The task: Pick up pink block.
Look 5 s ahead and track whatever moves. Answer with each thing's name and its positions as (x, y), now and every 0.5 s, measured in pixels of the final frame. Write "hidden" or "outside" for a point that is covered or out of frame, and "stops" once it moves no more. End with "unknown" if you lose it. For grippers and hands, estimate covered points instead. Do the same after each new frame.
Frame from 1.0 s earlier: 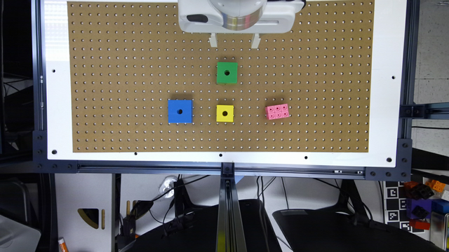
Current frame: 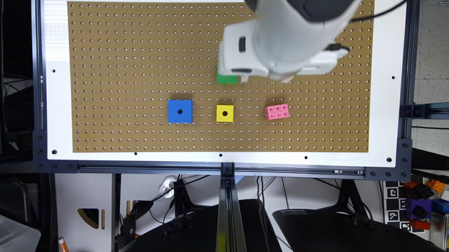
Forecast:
gripper: (264, 77) (275, 99) (283, 98) (281, 99) (278, 103) (280, 107) (280, 121) (279, 120) (278, 116) (280, 110) (279, 110)

